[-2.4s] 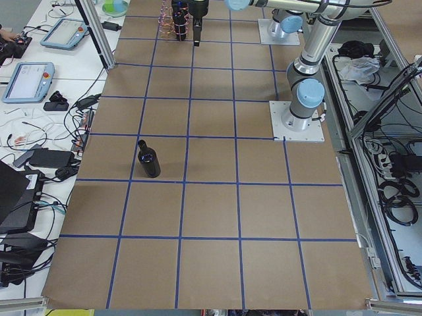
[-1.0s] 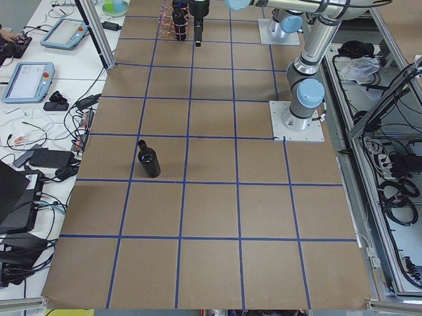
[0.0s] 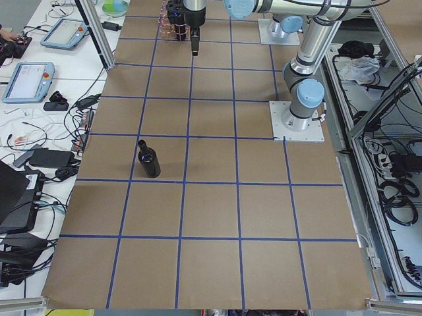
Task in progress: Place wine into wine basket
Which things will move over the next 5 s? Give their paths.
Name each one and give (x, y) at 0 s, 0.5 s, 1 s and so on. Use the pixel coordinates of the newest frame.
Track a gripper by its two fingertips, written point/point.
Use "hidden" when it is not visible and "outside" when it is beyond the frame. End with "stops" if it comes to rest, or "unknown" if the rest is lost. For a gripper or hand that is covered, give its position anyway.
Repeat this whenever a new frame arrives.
dark wine bottle: (149, 160) (149, 160) (149, 160) (149, 160) (149, 160) (149, 160) (149, 160) (149, 160) (149, 157) (151, 141) (153, 125)
robot's left gripper: (195, 55)/(195, 40) (186, 66)/(189, 50) (172, 95)/(178, 77) (155, 125)/(161, 107) (146, 148)/(152, 129) (141, 154)/(146, 134) (141, 156)/(145, 137) (144, 155)/(147, 141) (144, 152)/(146, 144) (145, 143)/(147, 136) (152, 103)/(153, 96)

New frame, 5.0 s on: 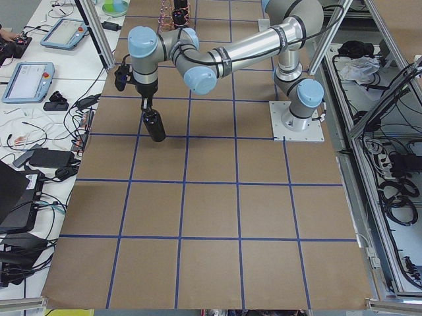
dark wine bottle: (154, 123) (171, 84) (189, 66) (198, 62) (202, 63) (204, 65) (205, 67) stops
robot's left gripper: (153, 100)/(154, 93) (168, 69)/(168, 64) (187, 51)/(188, 46) (196, 49)/(197, 45) (200, 52)/(201, 47) (202, 54)/(203, 49) (203, 55)/(204, 50) (203, 55)/(204, 50) (202, 52)/(205, 40) (195, 43)/(195, 30) (188, 58)/(187, 43)
robot's right gripper: outside outside outside outside outside outside outside outside outside outside (205, 3)/outside

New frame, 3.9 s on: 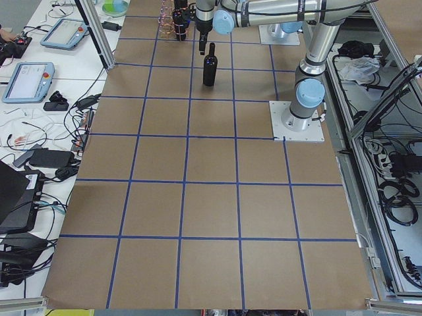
robot's left gripper: (203, 54)/(205, 42) (197, 43)/(198, 30) (188, 56)/(187, 41) (189, 60)/(188, 45) (189, 60)/(189, 45) (190, 60)/(190, 46) (192, 61)/(191, 46) (192, 61)/(192, 46) (193, 61)/(192, 47) (193, 61)/(193, 46) (195, 52)/(196, 38)
robot's right gripper: outside outside outside (211, 27)/(215, 17) (207, 44)/(211, 34) (202, 53)/(206, 42) (204, 53)/(206, 46) (206, 52)/(207, 48) (203, 42)/(205, 39) (202, 8)/(203, 5) outside

